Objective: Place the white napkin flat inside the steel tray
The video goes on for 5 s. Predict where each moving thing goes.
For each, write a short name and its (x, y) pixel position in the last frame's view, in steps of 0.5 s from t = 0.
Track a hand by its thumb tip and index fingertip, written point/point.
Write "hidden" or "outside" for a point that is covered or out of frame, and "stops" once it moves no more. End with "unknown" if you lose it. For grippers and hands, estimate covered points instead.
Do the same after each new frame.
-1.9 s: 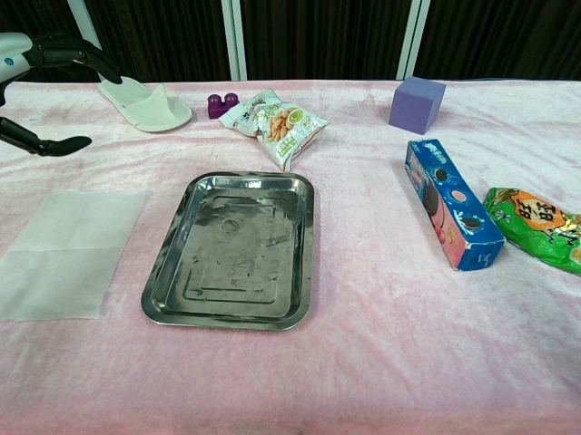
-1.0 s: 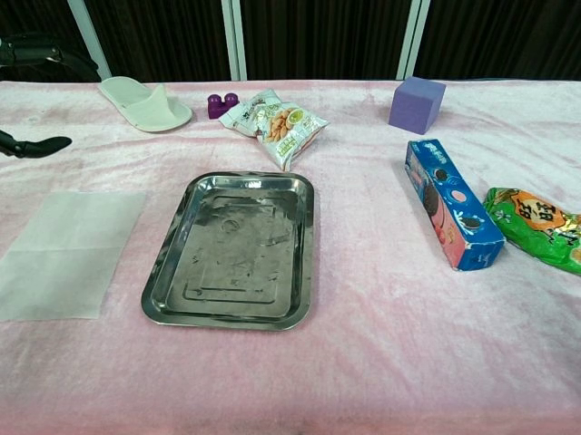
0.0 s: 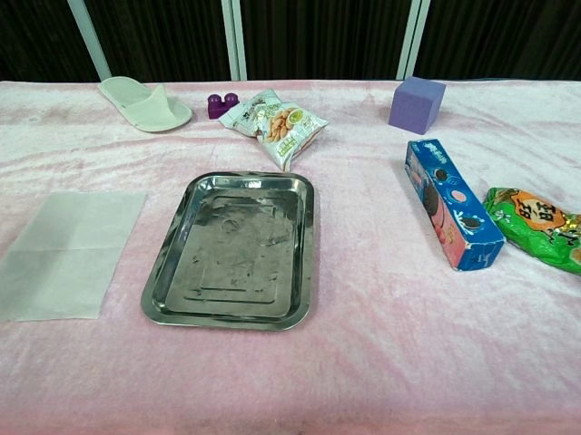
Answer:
white napkin: (65, 253) (65, 253) (65, 253) (65, 253) (67, 251) (68, 249) (66, 247) (51, 201) (79, 81) (137, 66) (179, 175)
left robot hand: outside outside outside (0, 285)/(2, 244) (0, 285)/(9, 255) (0, 283)/(1, 271) (0, 263)/(0, 256) outside (41, 0)/(42, 0) (79, 15)/(80, 9) (105, 155)/(109, 149)

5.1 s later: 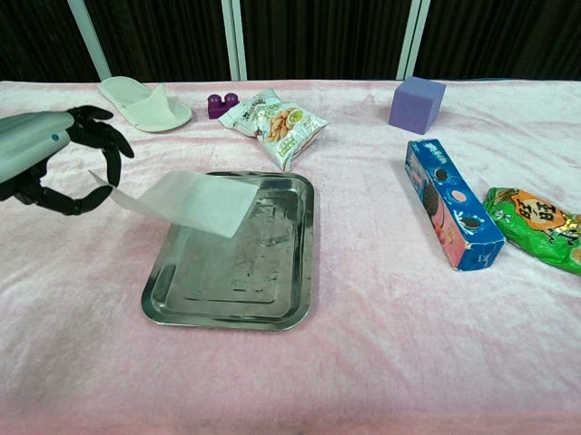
white napkin: (187, 201) (221, 213) (241, 222) (246, 221) (252, 226) (252, 239) (247, 233) stops
left robot hand: (109, 188)/(113, 184) (137, 229)/(143, 222) (166, 247)/(172, 239) (184, 252)/(187, 244) (193, 261)/(197, 253) (186, 273)/(192, 264) (186, 275)/(192, 266) (187, 277)/(192, 268) (186, 275)/(190, 267) (184, 271)/(188, 263) (186, 272)/(198, 258)

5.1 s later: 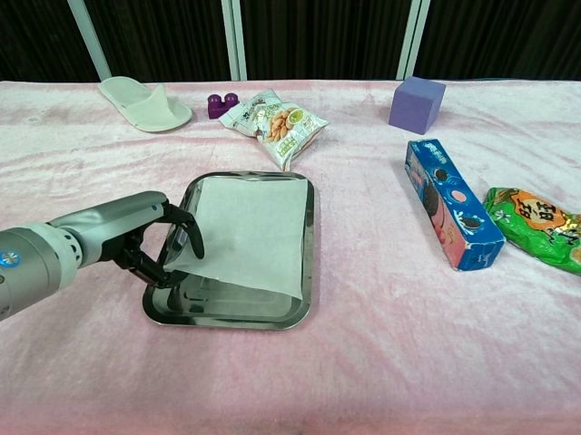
white napkin: (246, 236) (244, 227) (243, 230) (243, 242) (244, 244) (243, 242) (241, 248) (240, 253) (240, 253) (240, 252) (239, 245)
left robot hand: (187, 273)/(201, 257) (187, 266)/(202, 247) (182, 270)/(199, 252) (175, 278)/(193, 259) (187, 280)/(205, 257) (188, 283)/(209, 252) (179, 278)/(207, 241) (193, 264)/(228, 216) (218, 268)/(260, 216) (225, 279)/(266, 228) (223, 275)/(258, 224)

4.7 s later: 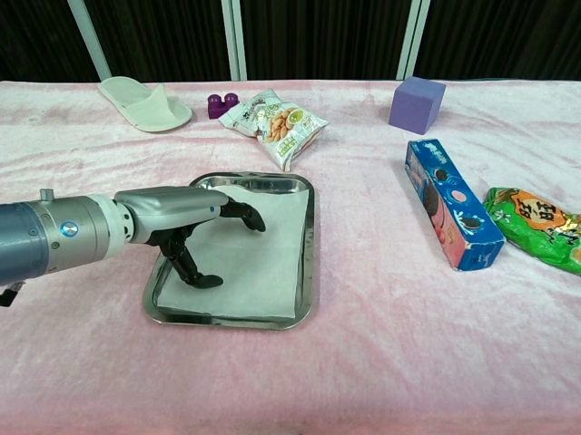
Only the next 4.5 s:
white napkin: (240, 251) (238, 241) (252, 250) (251, 249) (248, 249) stops
left robot hand: (222, 281)/(263, 230) (224, 272)/(254, 220) (234, 283)/(271, 230) (232, 281)/(271, 229) (227, 280)/(267, 229) (225, 279)/(265, 228) (224, 272)/(265, 220) (175, 236)/(216, 180) (106, 193)/(146, 131) outside

